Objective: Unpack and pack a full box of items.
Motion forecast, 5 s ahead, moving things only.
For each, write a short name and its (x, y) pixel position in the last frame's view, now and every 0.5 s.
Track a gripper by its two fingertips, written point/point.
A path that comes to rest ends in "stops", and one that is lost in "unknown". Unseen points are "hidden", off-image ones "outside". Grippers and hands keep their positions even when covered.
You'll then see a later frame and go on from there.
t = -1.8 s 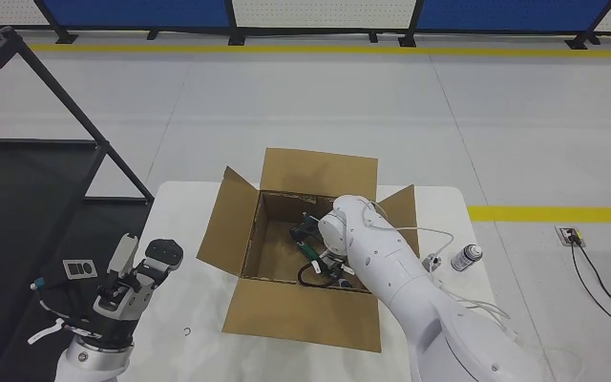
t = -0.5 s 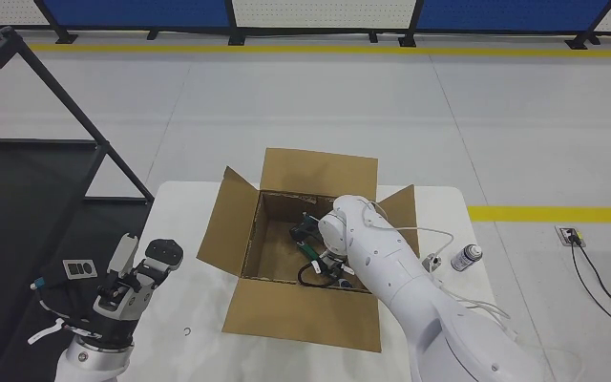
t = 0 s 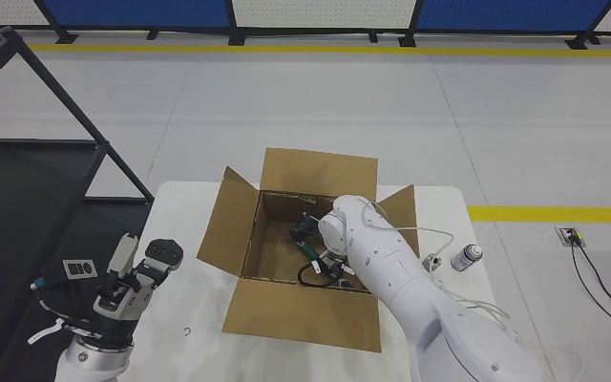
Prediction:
robot's left gripper: (172, 242)/(127, 237) (172, 242)/(127, 237) (172, 240)/(127, 241) (170, 244)/(137, 242) (160, 244)/(105, 244) (152, 240)/(93, 239) stops
robot's right gripper: (319, 277)/(337, 261) (319, 277)/(337, 261) (307, 271)/(334, 247) (319, 257)/(319, 257) (314, 267)/(330, 251) (322, 272)/(338, 255) (318, 272)/(337, 253) (310, 278)/(346, 243) (310, 279)/(345, 245) (312, 276)/(338, 252) (315, 274)/(334, 257)

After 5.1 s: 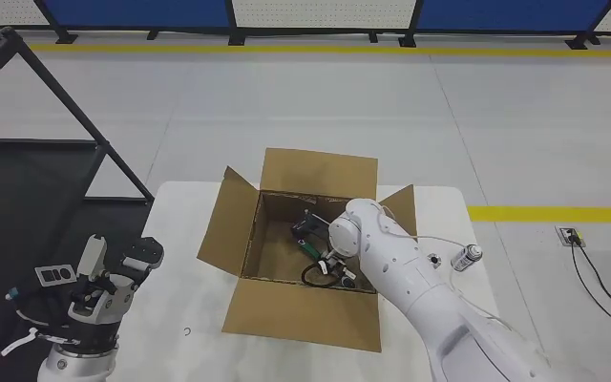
green-handled ratchet wrench: (327, 264) (326, 264) (327, 260) (332, 255) (336, 253) (336, 253) (336, 253) (335, 252) (332, 249) (330, 245) (327, 238)
robot's right gripper: (316, 274)/(334, 258) (320, 272)/(330, 262) (326, 263)/(327, 262) (335, 253)/(335, 252) (322, 261)/(344, 245) (326, 262)/(344, 249) (325, 261)/(343, 248) (326, 265)/(343, 254) (333, 259)/(334, 258) (331, 250)/(332, 249) (324, 240)/(325, 239)

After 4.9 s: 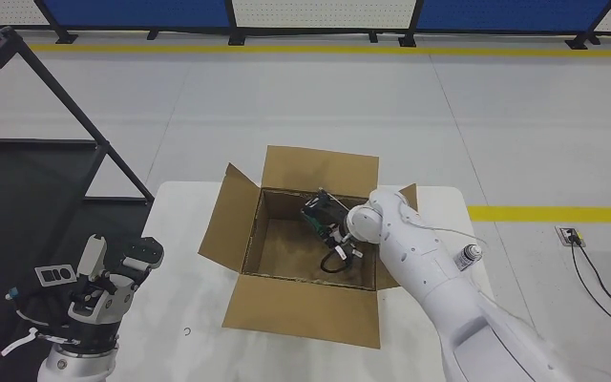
green-handled ratchet wrench: (327, 237) (324, 242) (324, 241) (333, 239) (374, 236) (415, 233) (460, 252) (481, 274) (471, 286) (460, 298) (456, 307)
robot's right gripper: (327, 241)/(328, 240) (323, 247)/(324, 246) (323, 248)/(324, 246) (320, 245)/(321, 244) (323, 223)/(324, 221) (379, 229)/(381, 228) (457, 255)/(458, 254) (473, 282)/(474, 281) (463, 286)/(464, 286) (459, 303)/(460, 303) (452, 310)/(454, 310)

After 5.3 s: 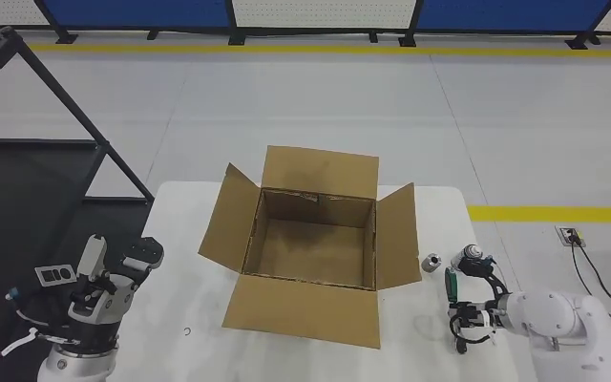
robot's left gripper: (152, 240)/(93, 239) (152, 240)/(93, 239) (152, 240)/(93, 239) (152, 240)/(93, 239) (146, 239)/(85, 238) (117, 261)/(67, 270) (121, 277)/(76, 285) (159, 257)/(182, 263) (170, 257)/(198, 263) (192, 249)/(206, 250) (205, 246)/(206, 246)
robot's right gripper: (452, 314)/(453, 315) (451, 317)/(453, 317) (448, 316)/(453, 317) (441, 315)/(462, 317) (441, 303)/(474, 303) (437, 288)/(469, 274) (433, 288)/(463, 272) (438, 293)/(466, 274) stops

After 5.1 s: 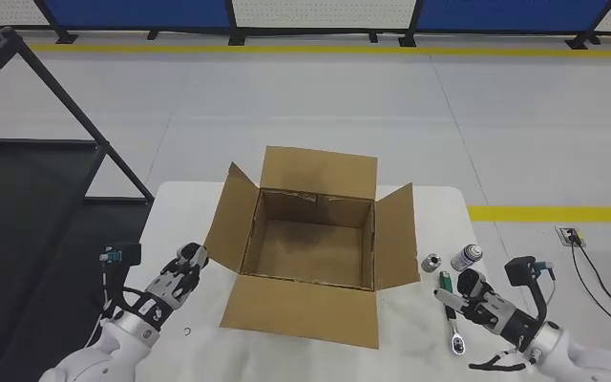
robot's left gripper: (204, 246)/(204, 246) (197, 251)/(198, 251) (192, 258)/(193, 258) (172, 266)/(206, 270) (180, 289)/(205, 315) (199, 307)/(220, 352) (196, 304)/(217, 347) (184, 300)/(196, 344) stops
robot's right gripper: (435, 294)/(462, 276) (435, 293)/(462, 275) (432, 293)/(459, 274) (423, 292)/(454, 270) (400, 289)/(438, 264) (397, 289)/(439, 262) (403, 295)/(444, 266) (432, 322)/(475, 298) (427, 319)/(470, 302) (431, 320)/(478, 310) (433, 323)/(478, 316)

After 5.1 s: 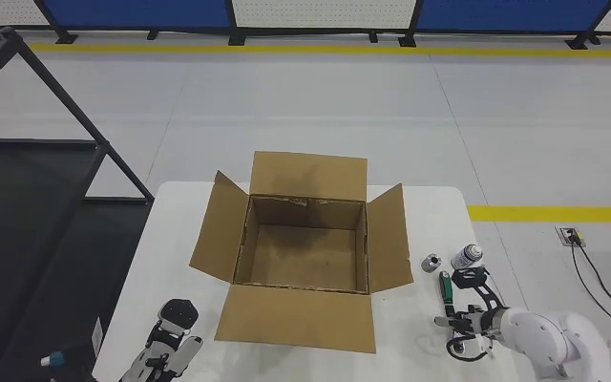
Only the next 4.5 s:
green-handled ratchet wrench: (452, 313) (452, 313) (451, 313) (451, 309) (462, 292) (469, 284) (471, 268) (438, 239) (398, 231) (377, 232)
robot's left gripper: (184, 300)/(196, 344) (184, 300)/(196, 344) (184, 300)/(196, 344) (184, 300)/(196, 344) (184, 300)/(196, 344) (184, 300)/(196, 344) (184, 300)/(196, 344) (124, 290)/(122, 319) (105, 293)/(94, 313) (103, 289)/(95, 300)
robot's right gripper: (434, 322)/(475, 316) (439, 320)/(462, 317) (440, 319)/(457, 316) (448, 315)/(450, 315) (456, 298)/(458, 298) (463, 288)/(465, 287) (462, 280)/(464, 280) (435, 241)/(436, 239) (384, 232)/(385, 230) (358, 236)/(360, 233)

